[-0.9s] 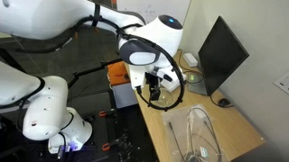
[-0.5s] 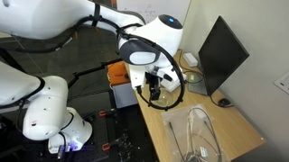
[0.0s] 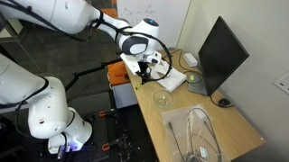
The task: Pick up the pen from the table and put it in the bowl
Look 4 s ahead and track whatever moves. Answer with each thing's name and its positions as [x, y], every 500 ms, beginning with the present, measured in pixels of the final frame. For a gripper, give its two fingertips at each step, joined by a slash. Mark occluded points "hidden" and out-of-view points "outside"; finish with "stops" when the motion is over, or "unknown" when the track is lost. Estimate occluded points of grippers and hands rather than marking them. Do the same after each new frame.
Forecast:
yellow and black pen: [139, 86] [139, 86] [139, 86] [139, 86] [139, 85] [144, 81] [151, 88] [158, 94] [163, 99]
gripper: [144, 84]/[136, 74] [138, 85]/[129, 79] [142, 89]/[132, 86] [142, 87]/[134, 84] [140, 87]/[138, 86] [147, 80]/[145, 80] [162, 86]/[161, 85] [167, 94]/[165, 93] [170, 95]/[164, 90]

